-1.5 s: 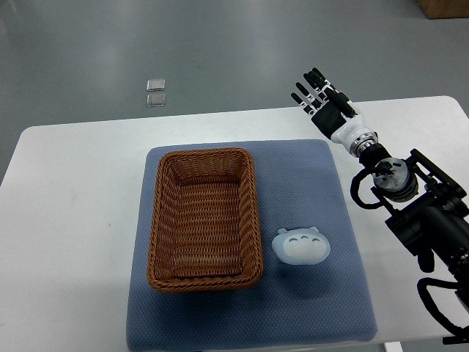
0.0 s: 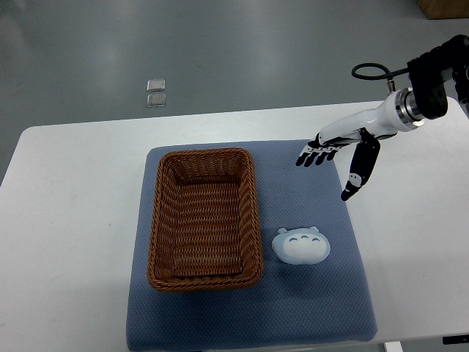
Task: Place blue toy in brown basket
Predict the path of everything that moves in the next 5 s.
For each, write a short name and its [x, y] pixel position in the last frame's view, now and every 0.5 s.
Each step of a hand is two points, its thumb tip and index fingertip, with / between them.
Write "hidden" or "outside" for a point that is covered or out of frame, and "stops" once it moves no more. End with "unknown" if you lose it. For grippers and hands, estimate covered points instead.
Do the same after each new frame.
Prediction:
light blue plush toy: [301, 246] [301, 246] [301, 246] [300, 246] [304, 240] [287, 183] [216, 172] [203, 199] [198, 208] stops
black and white robot hand: [344, 199]/[298, 164] [327, 232]/[280, 199] [325, 254]/[287, 218] [318, 269]/[284, 231] [314, 249]/[293, 225] [296, 187]/[280, 166] [225, 176]/[209, 154] [213, 205]/[196, 183] [214, 213]/[188, 180] [212, 145]/[187, 98] [294, 54]/[277, 22]

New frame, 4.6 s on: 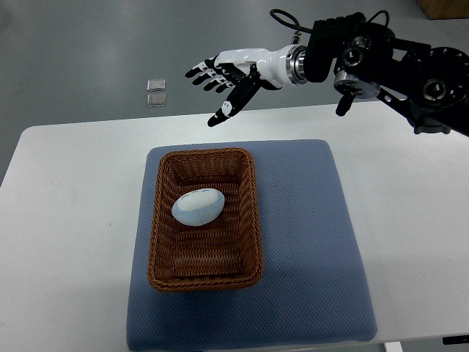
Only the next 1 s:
black and white robot hand: [210, 124]/[187, 75] [314, 37]/[299, 9] [341, 81]/[326, 65]

